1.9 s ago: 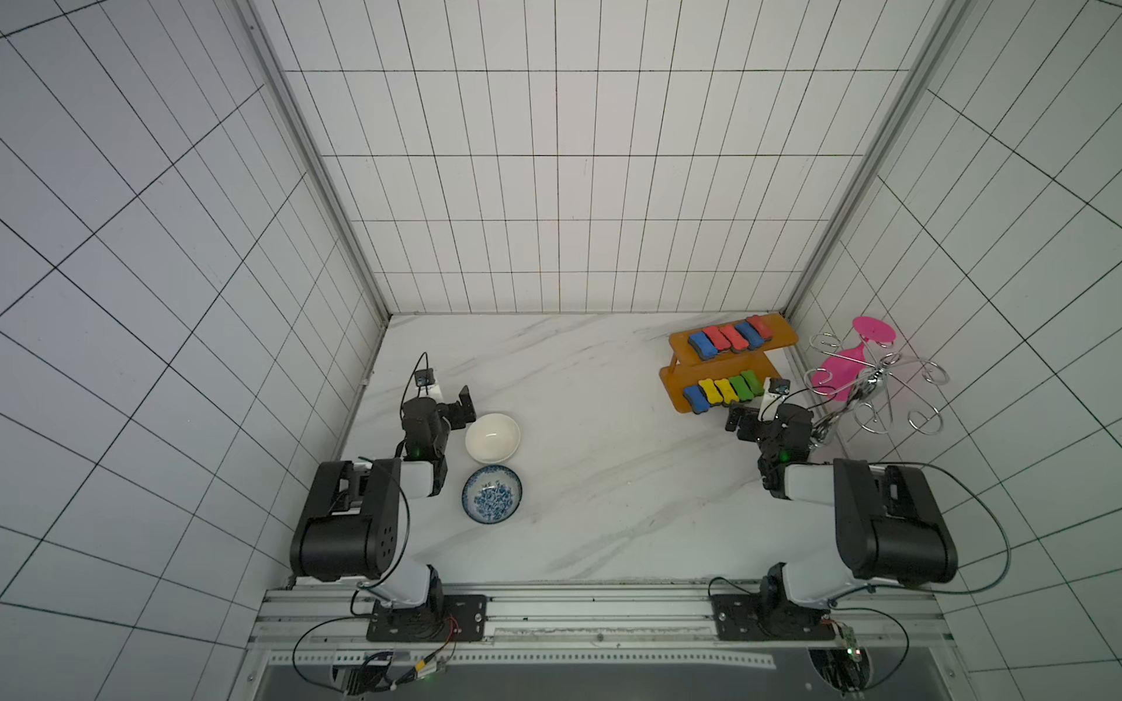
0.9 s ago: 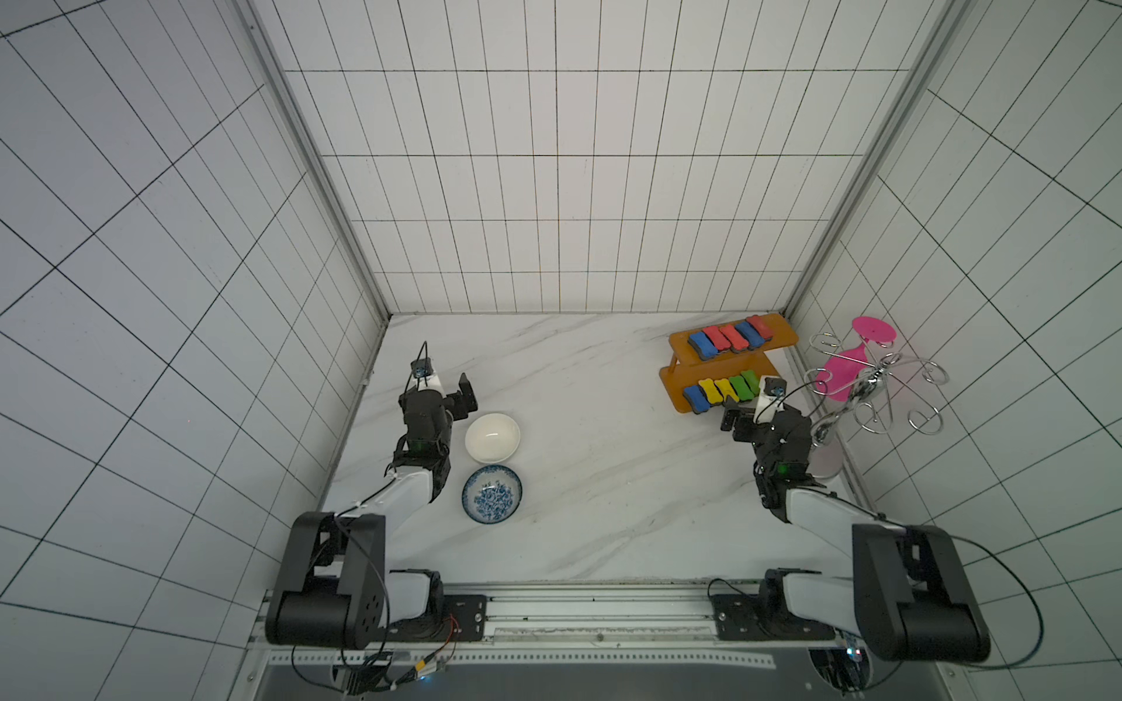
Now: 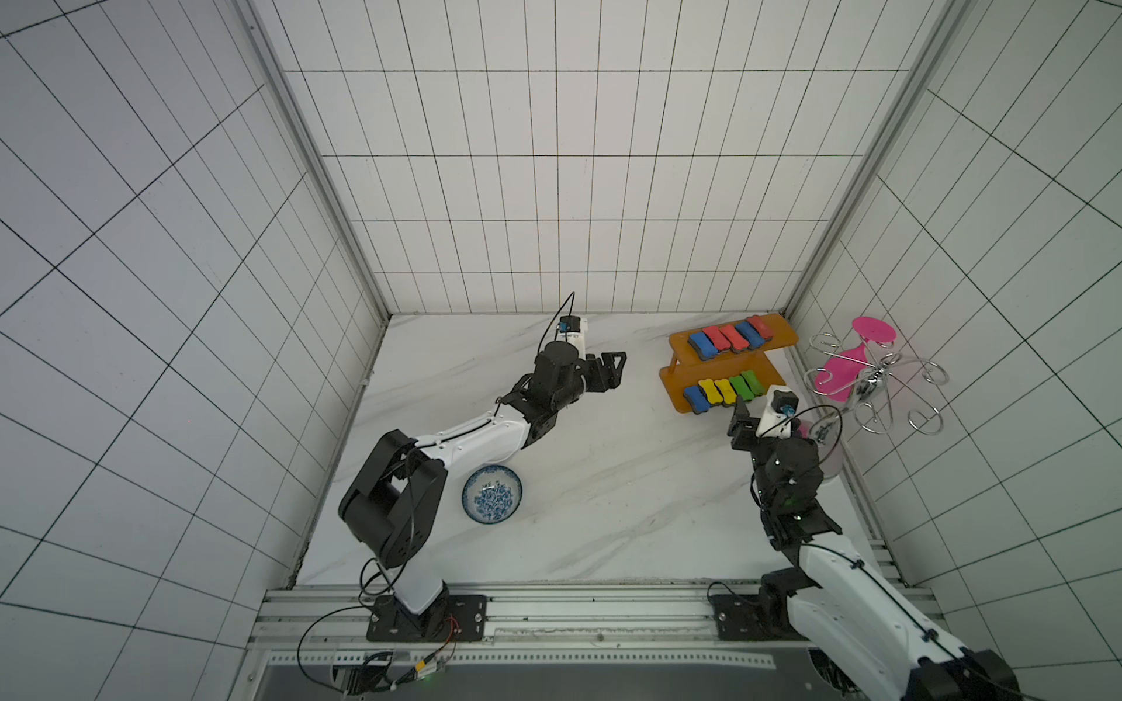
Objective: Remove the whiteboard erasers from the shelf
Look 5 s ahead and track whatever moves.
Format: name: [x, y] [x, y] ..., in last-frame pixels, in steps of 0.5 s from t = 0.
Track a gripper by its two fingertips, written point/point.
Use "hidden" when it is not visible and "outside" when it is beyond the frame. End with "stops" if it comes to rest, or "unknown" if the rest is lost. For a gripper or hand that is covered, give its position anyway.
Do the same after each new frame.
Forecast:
wooden two-tier shelf: [726, 363] [726, 363] [726, 363] [726, 363] [726, 363] [726, 363] [726, 363] [721, 365] [682, 368] [641, 370] [614, 372]
red whiteboard eraser: [761, 328] [761, 328] [761, 328] [761, 328] [761, 328] [761, 328] [761, 328] [756, 328] [712, 331] [669, 331] [640, 331]
blue whiteboard eraser: [749, 333] [749, 333] [749, 333] [749, 333] [749, 333] [749, 333] [749, 333] [743, 335] [701, 338] [658, 339] [629, 340]
red whiteboard eraser: [733, 336] [733, 336] [733, 336] [733, 336] [733, 336] [733, 336] [733, 336] [728, 338] [685, 343] [642, 345] [614, 345]
robot's left gripper: [596, 357]/[625, 356] [634, 358]/[658, 354] [647, 352]/[669, 345] [664, 353]/[682, 345] [680, 360]/[693, 351] [683, 358]/[692, 351] [681, 352]/[685, 348] [676, 353]/[678, 350] [634, 363]/[636, 360] [572, 369]/[574, 365] [556, 371]/[563, 362]
robot's right gripper: [737, 396]/[771, 399] [716, 381]/[744, 384] [719, 378]/[747, 381] [724, 374]/[754, 377] [727, 374]/[758, 377] [726, 374]/[757, 377] [725, 372]/[755, 375] [723, 370]/[754, 372] [716, 359]/[748, 361] [686, 330]/[714, 332] [674, 309]/[698, 313]

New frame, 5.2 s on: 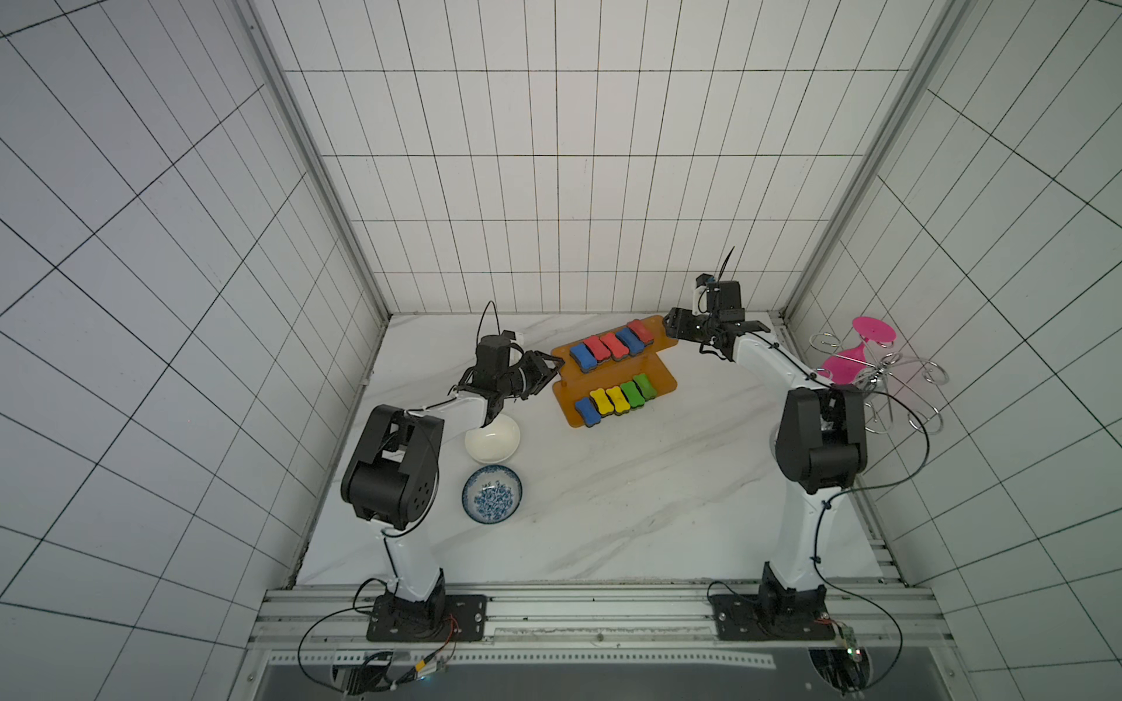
red whiteboard eraser: [640, 331] [640, 331] [649, 343] [653, 349] [657, 354] stops
blue whiteboard eraser: [629, 340] [629, 340] [633, 350] [637, 355] stops
robot's right gripper: [665, 320]/[689, 324] [653, 325]/[668, 329] [667, 342]/[678, 345] [680, 354]/[691, 357] [679, 361]/[692, 364] [683, 362]/[700, 367] [664, 334]/[686, 335] [653, 350]/[673, 349] [660, 352]/[679, 351] [660, 349]/[681, 347] [655, 358]/[676, 355]

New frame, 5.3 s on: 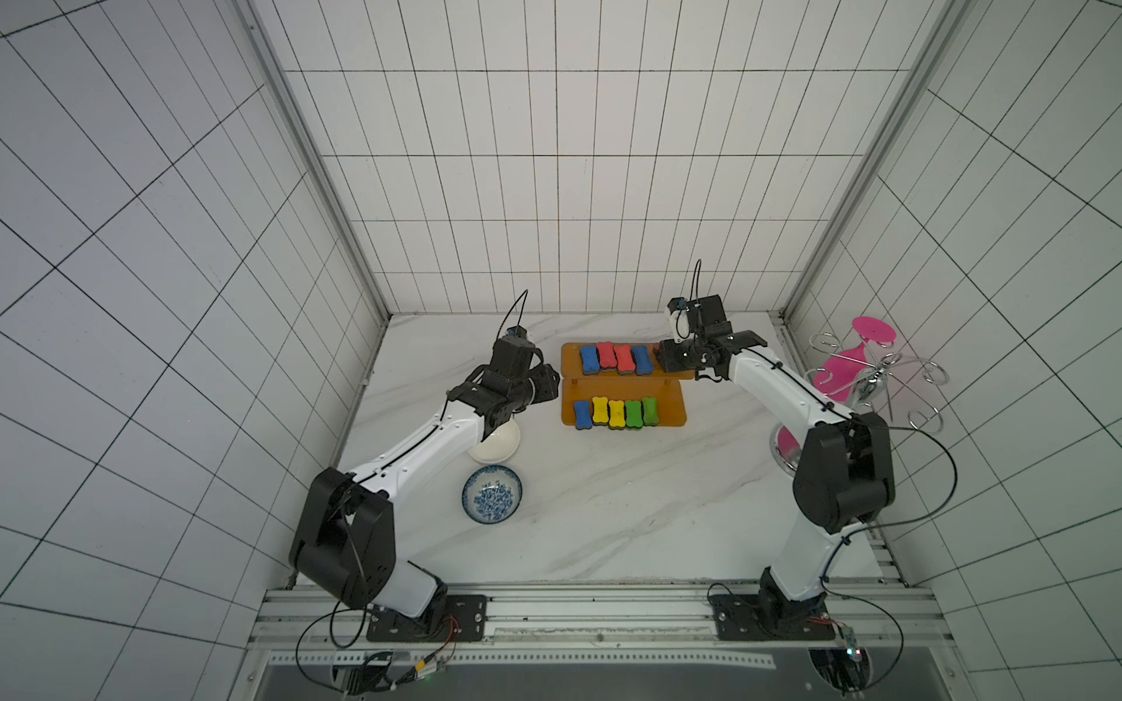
red whiteboard eraser: [664, 356] [667, 355] [670, 369] [675, 444] [680, 525] [683, 548] stops
robot's left gripper: [540, 382]/[558, 378] [531, 388]/[549, 384] [524, 396]/[543, 393] [523, 399]/[543, 396] [523, 403]/[543, 400] [523, 403]/[543, 400] [524, 403]/[544, 400] [525, 403]/[544, 401] [528, 403]/[547, 401] [537, 393]/[556, 391] [545, 379]/[562, 377]
robot's right gripper: [656, 357]/[672, 355] [658, 353]/[670, 353] [666, 352]/[678, 353] [666, 438]/[678, 439] [674, 519]/[686, 520] [678, 545]/[690, 546] [674, 549]/[692, 550] [677, 545]/[701, 546] [676, 522]/[702, 523] [675, 482]/[699, 483] [653, 386]/[672, 385]

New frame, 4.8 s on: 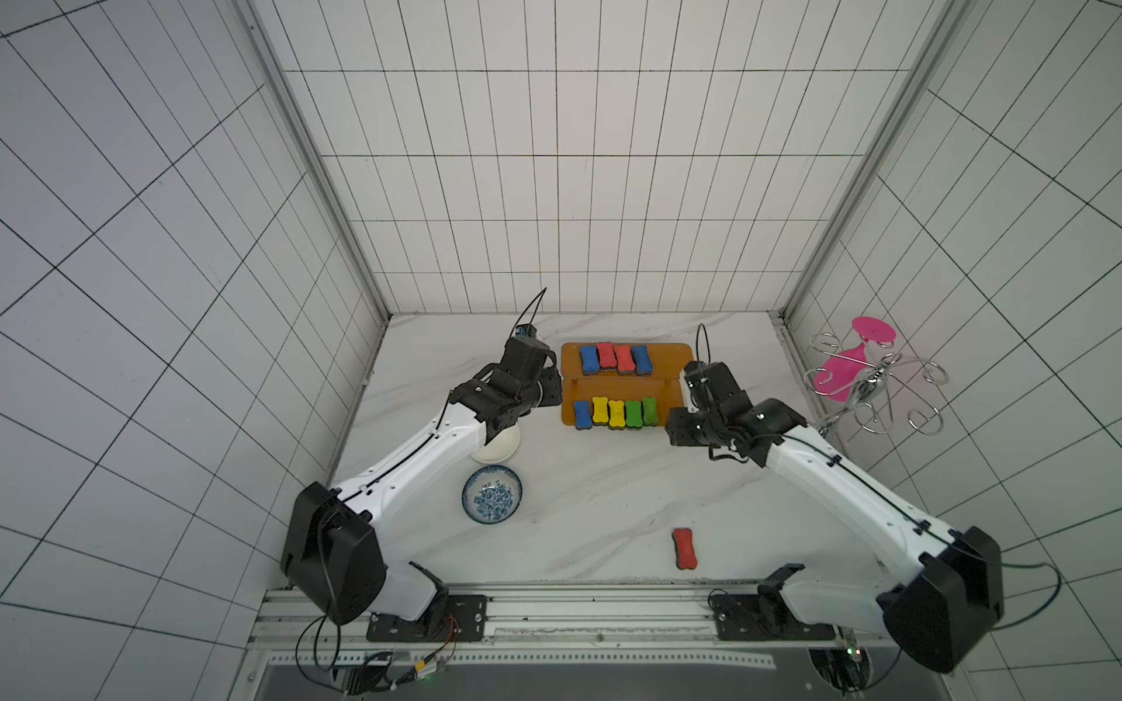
blue whiteboard eraser: [642, 359] [642, 359] [642, 359] [649, 359] [654, 359] [652, 358] [651, 402] [652, 474] [654, 540] [655, 547] [658, 551]
robot's left gripper: [542, 382]/[560, 380] [545, 382]/[562, 380] [546, 384]/[563, 382] [546, 384]/[563, 382] [546, 385]/[563, 383] [545, 386]/[562, 384] [538, 397]/[556, 395] [530, 413]/[548, 413] stops
robot's right gripper: [666, 426]/[687, 426] [644, 350]/[664, 348] [638, 355]/[657, 352] [652, 350]/[671, 348] [645, 343]/[670, 343] [646, 358]/[663, 357] [649, 360]/[661, 360] [643, 498]/[657, 496] [647, 542]/[662, 542] [647, 548]/[664, 548] [650, 553]/[670, 553]

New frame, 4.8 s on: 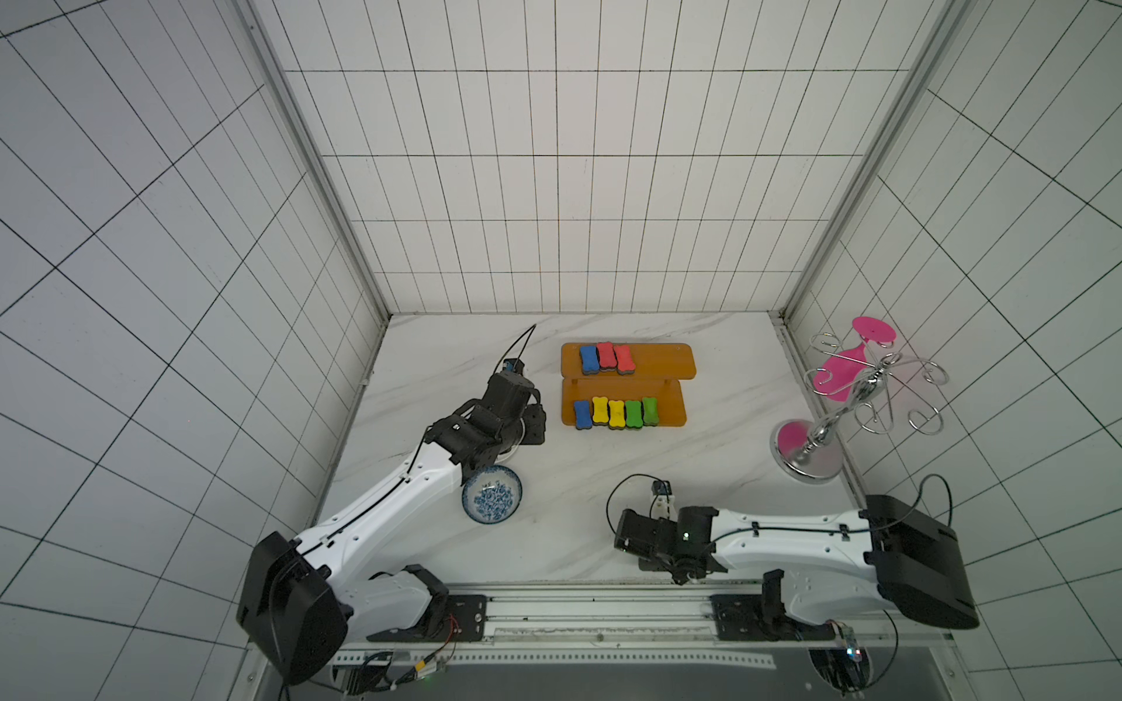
robot's left gripper: [525, 417]/[544, 417] [526, 418]/[544, 417] [526, 418]/[545, 417] [539, 405]/[558, 407] [555, 394]/[574, 400] [563, 394]/[582, 403] [565, 380]/[585, 388] [561, 378]/[582, 385] [561, 377]/[582, 384] [558, 376]/[579, 382] [551, 376]/[578, 384]
robot's right gripper: [648, 550]/[666, 550] [649, 554]/[672, 554] [649, 541]/[673, 540] [640, 428]/[663, 428] [629, 352]/[650, 350] [616, 349]/[636, 346] [617, 349]/[636, 346] [616, 352]/[634, 348] [618, 353]/[636, 350] [625, 355]/[642, 353] [629, 354]/[641, 354]

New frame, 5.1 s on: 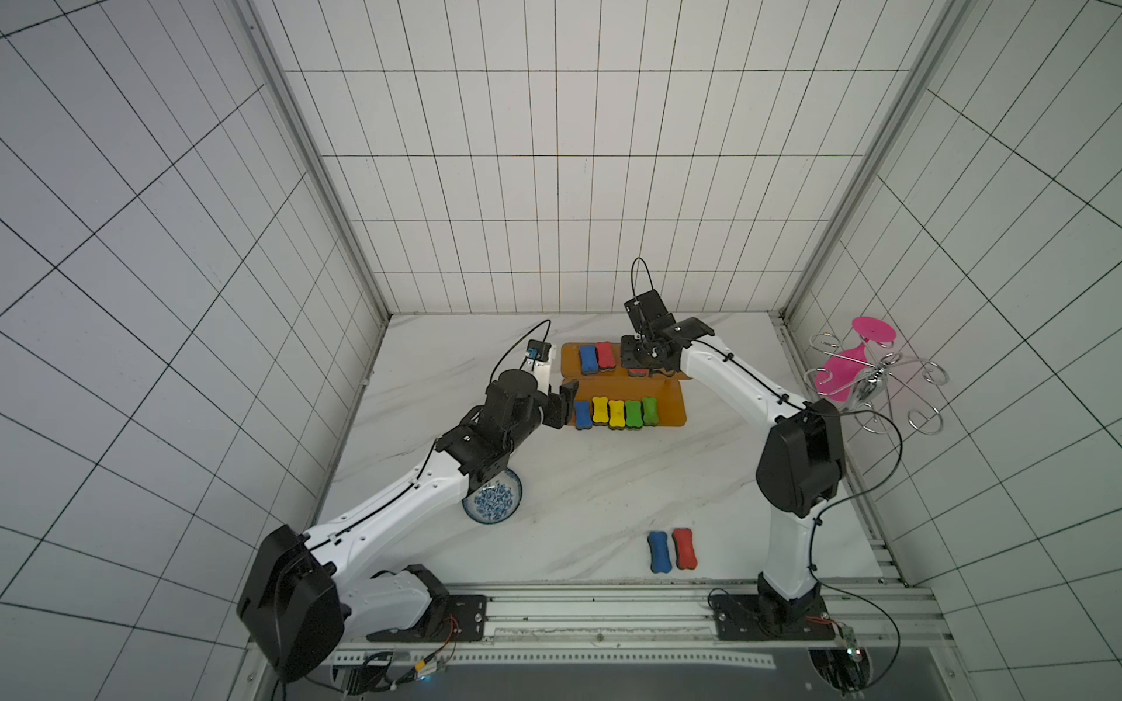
red whiteboard eraser: [631, 359] [632, 448] [632, 514] [632, 543] [633, 549] stops
robot's left gripper: [548, 376]/[576, 384] [528, 390]/[556, 397] [525, 402]/[552, 408] [526, 404]/[554, 410] [525, 403]/[554, 410] [525, 403]/[554, 410] [525, 403]/[554, 410] [525, 403]/[554, 410] [525, 403]/[554, 410] [531, 388]/[563, 393] [535, 379]/[566, 382]
robot's right gripper: [629, 355]/[642, 355] [639, 413]/[651, 413] [625, 516]/[637, 515] [626, 535]/[638, 536] [626, 541]/[642, 541] [624, 544]/[643, 544] [625, 548]/[645, 547] [625, 550]/[648, 549] [625, 544]/[647, 541] [622, 432]/[643, 432] [613, 343]/[635, 343]

